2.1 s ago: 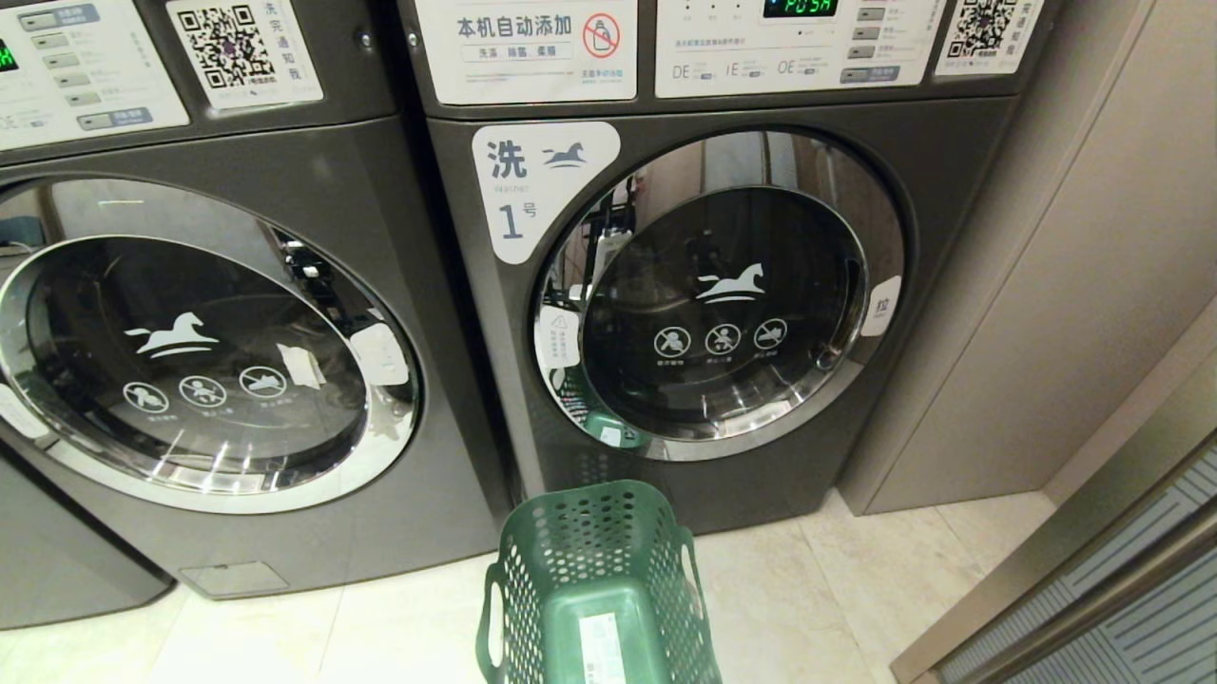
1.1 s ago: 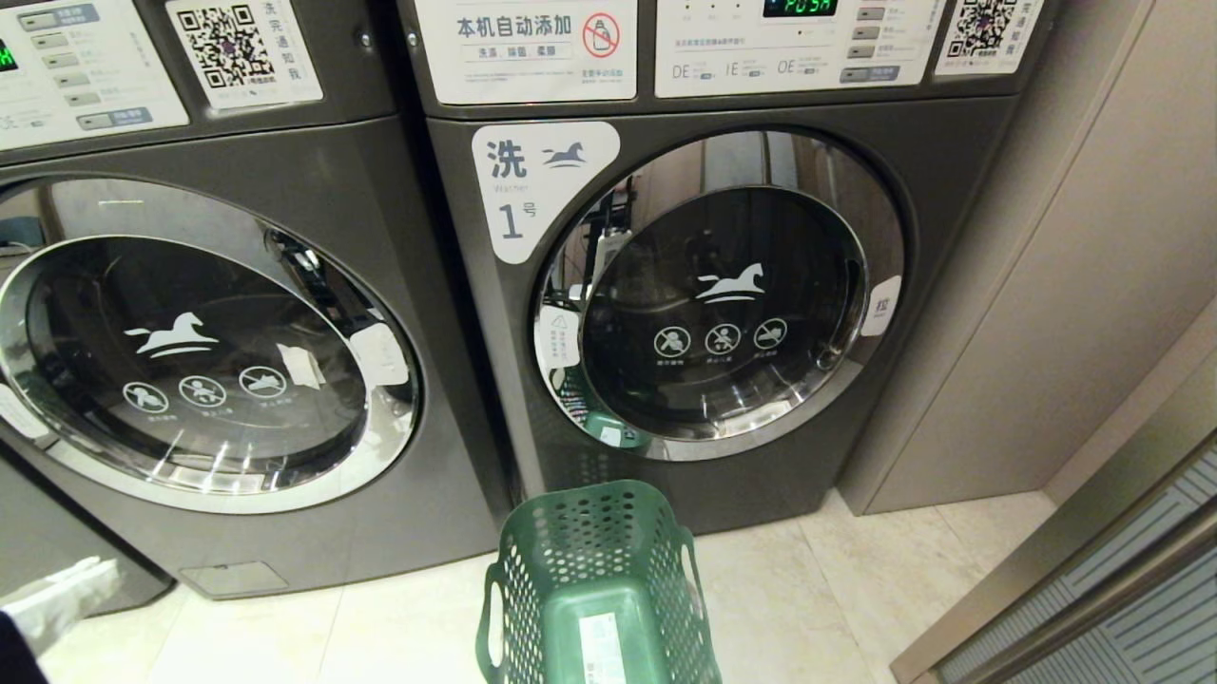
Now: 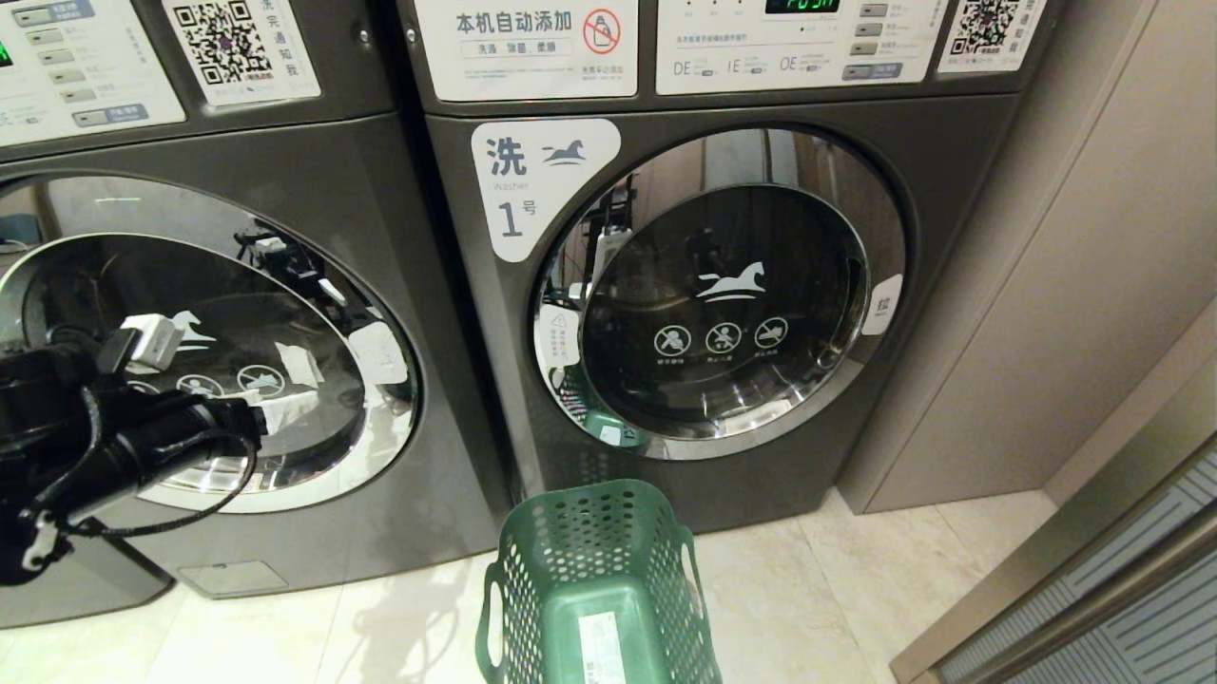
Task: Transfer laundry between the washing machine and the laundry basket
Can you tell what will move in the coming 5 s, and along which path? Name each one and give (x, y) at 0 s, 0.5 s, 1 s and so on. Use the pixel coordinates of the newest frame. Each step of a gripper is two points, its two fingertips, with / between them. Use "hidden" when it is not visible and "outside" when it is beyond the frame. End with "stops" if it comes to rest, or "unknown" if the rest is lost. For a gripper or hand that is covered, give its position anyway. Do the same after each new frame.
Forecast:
left gripper: (300, 410)/(280, 388) (336, 403)/(288, 384) (358, 394)/(309, 374) (378, 384)/(331, 363) (395, 378)/(349, 357) (407, 374)/(358, 357) (415, 378)/(363, 361) (418, 380)/(363, 363) (412, 383)/(361, 363) (405, 392)/(355, 367) (400, 404)/(352, 378)

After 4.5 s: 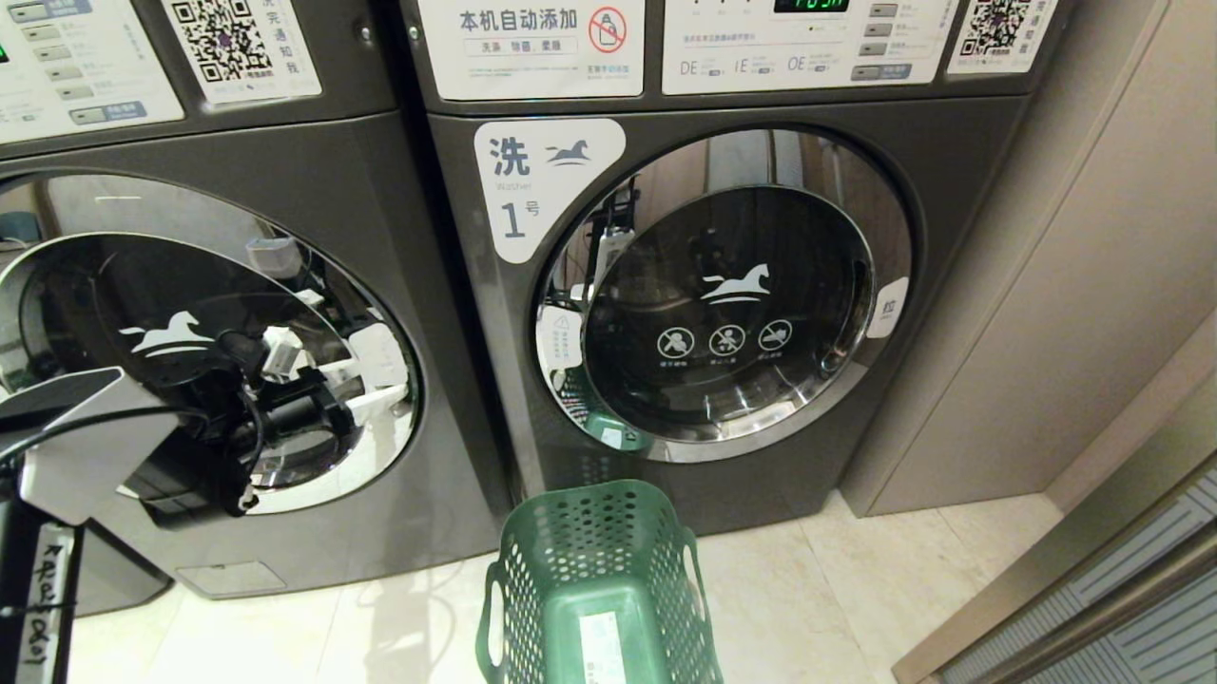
round washer door: (198, 346) (194, 351) (190, 357) (182, 362) (170, 369) (149, 384) (121, 438) (89, 498) (57, 530) (26, 561) (15, 570)
left gripper: (405, 391)/(356, 367) (400, 403)/(352, 377) (395, 415)/(349, 387) (389, 425)/(343, 396) (336, 431)/(291, 399) (230, 417)/(188, 382) outside outside outside outside outside

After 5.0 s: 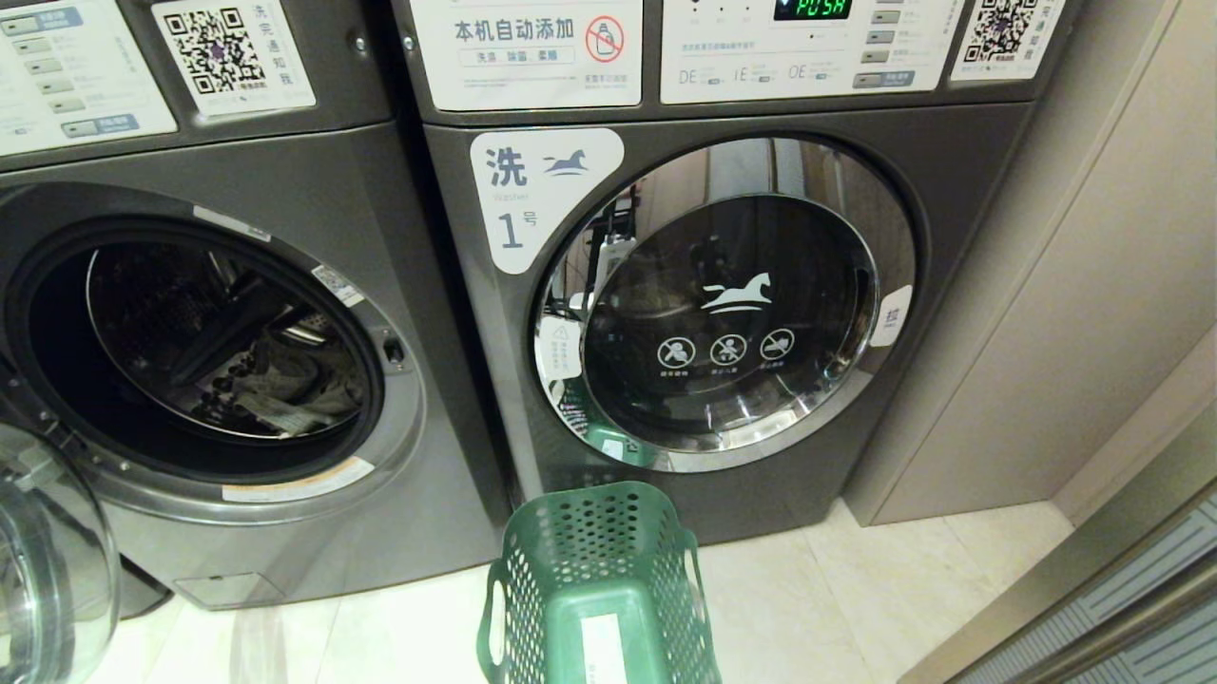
round washer door: (15, 570) (9, 575) (4, 577) (5, 563) (5, 548) (6, 538) stops

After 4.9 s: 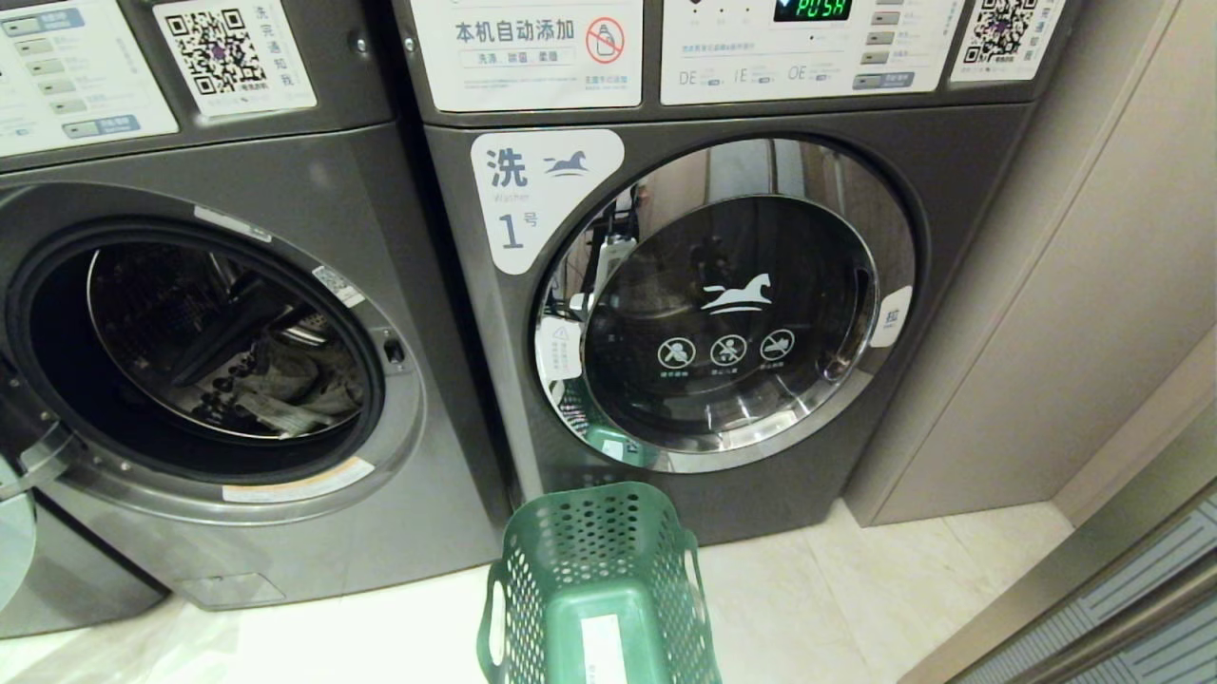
round washer door: (6, 538) (12, 517) (18, 497) (21, 492) (28, 494) (37, 494) (45, 497) (60, 494) (86, 483) (102, 475) (225, 402)
grey denim garment: (287, 388) (300, 375) (312, 363) (316, 359) (336, 361) (393, 363) (442, 361) (484, 361) (527, 361) (537, 359) (655, 354)

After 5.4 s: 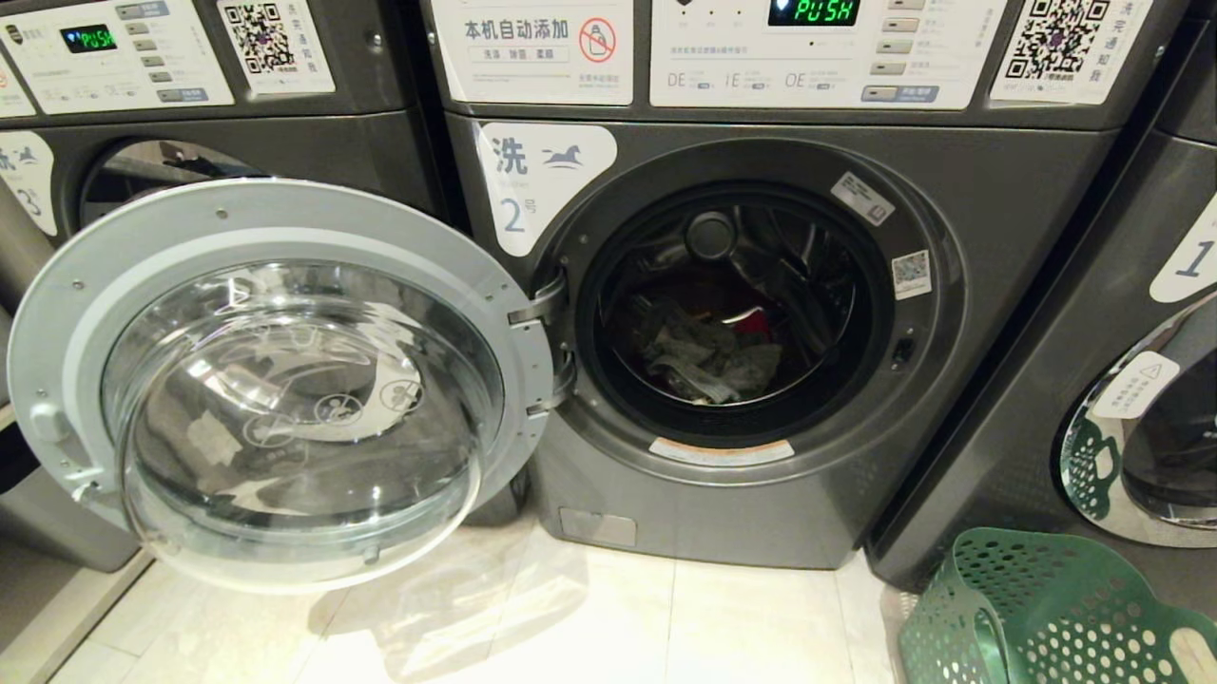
round washer door: (283, 372) (261, 395) (239, 435) (222, 438) (191, 421) (151, 409) (128, 404) stops
grey denim garment: (707, 355) (707, 368) (716, 385) (717, 378) (723, 352) (728, 320) (737, 296) stops
right gripper: outside outside outside outside outside outside outside outside outside (882, 535)/(894, 515) (787, 431)/(818, 405)

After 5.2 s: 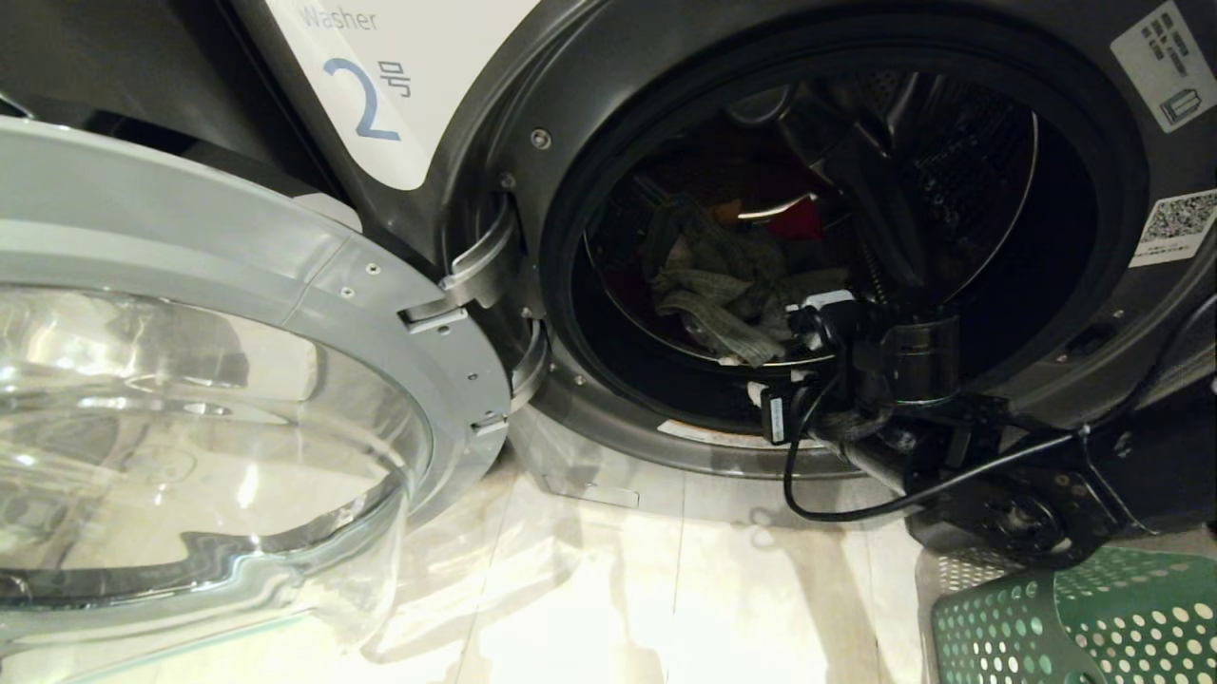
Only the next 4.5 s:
grey denim garment: (740, 289) (740, 289) (740, 289) (738, 289) (734, 285) (739, 296) (744, 307) (791, 351) (868, 416) (945, 481)
right gripper: (749, 389)/(787, 361) (728, 368)/(773, 343) (707, 346)/(759, 325) (712, 336)/(752, 319) (723, 327)/(736, 319) (740, 332)/(753, 322) (757, 336)/(769, 326) outside outside outside

